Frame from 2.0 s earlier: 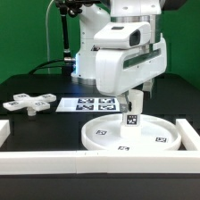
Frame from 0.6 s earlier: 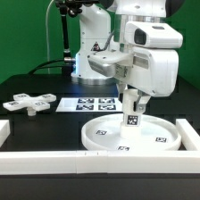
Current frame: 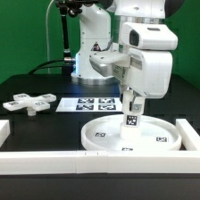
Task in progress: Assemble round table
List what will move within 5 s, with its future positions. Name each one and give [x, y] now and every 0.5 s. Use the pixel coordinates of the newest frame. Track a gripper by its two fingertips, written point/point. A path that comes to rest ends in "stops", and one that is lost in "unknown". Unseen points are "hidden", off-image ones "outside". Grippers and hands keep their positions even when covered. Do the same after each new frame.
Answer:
gripper: [133, 110]/[126, 104] [128, 110]/[130, 104] [123, 109]/[135, 104] [121, 108]/[141, 106] [122, 106]/[143, 107] [125, 106]/[143, 109] [130, 104]/[144, 109] [133, 105]/[140, 111] [140, 105]/[135, 111] [143, 99]/[139, 108] [130, 81]/[135, 85]

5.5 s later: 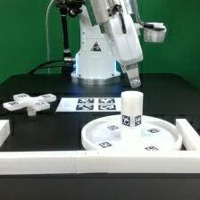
gripper: [130, 81]/[135, 85] [105, 80]/[118, 80] [100, 83]/[125, 81] [75, 85]/[107, 81] [68, 87]/[100, 83] [25, 89]/[54, 86] [21, 89]/[50, 86] [13, 91]/[40, 90] [12, 95]/[39, 94] [15, 99]/[41, 97] [16, 100]/[42, 99]

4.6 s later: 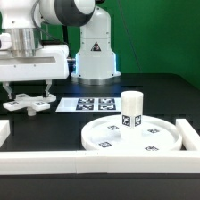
white cross-shaped table base: [30, 103] [30, 103] [30, 103] [30, 103] [30, 103] [30, 103] [30, 102] [44, 97] [62, 90] [82, 85] [103, 81]
gripper: [15, 99]/[42, 97] [16, 101]/[42, 99] [15, 100]/[42, 99] [17, 99]/[43, 98] [16, 100]/[41, 100] [20, 101]/[45, 101] [20, 104]/[44, 104] [23, 104]/[41, 104] [46, 93]/[64, 93] [93, 84]/[113, 83] [95, 84]/[115, 82]

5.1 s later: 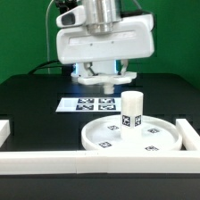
white round tabletop: [132, 137] [132, 137] [132, 137] [132, 137] [132, 137] [132, 137] [131, 137] [130, 137] [129, 138] [129, 138] [127, 138]
white cylindrical table leg: [132, 114] [132, 114] [132, 114] [132, 114] [132, 114] [132, 114] [131, 115] [130, 115] [129, 115] [129, 115] [127, 115]
white cross-shaped table base: [107, 80] [124, 73] [131, 80] [132, 80] [133, 80] [132, 78] [132, 80] [131, 84] [130, 87] [129, 88] [128, 88]
gripper: [101, 81]/[121, 79] [116, 74]/[138, 72] [118, 82]/[142, 78] [121, 83]/[144, 79] [118, 82]/[142, 78] [118, 81]/[141, 78] [119, 82]/[142, 79] [117, 90]/[141, 87] [117, 91]/[140, 88] [117, 91]/[140, 88] [115, 91]/[139, 88]

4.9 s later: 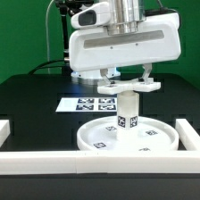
white cross-shaped table base: [128, 88] [124, 88] [125, 88] [126, 88] [126, 89] [126, 90] stops
gripper: [115, 91]/[139, 88] [114, 90]/[135, 89] [117, 89]/[134, 90] [123, 89]/[129, 91] [129, 88]/[124, 91] [134, 79]/[129, 83] [135, 71]/[135, 73] [131, 72]/[153, 71] [125, 74]/[156, 70] [126, 73]/[160, 68] [126, 75]/[153, 68]

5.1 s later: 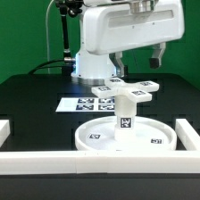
gripper: [125, 76]/[149, 69] [128, 83]/[138, 75] [125, 90]/[134, 81] [124, 91]/[132, 82] [124, 87]/[126, 85] [124, 86]/[124, 86] [124, 84]/[127, 82] [120, 90]/[135, 81] [119, 93]/[134, 84] [121, 92]/[131, 86] [120, 92]/[131, 86]

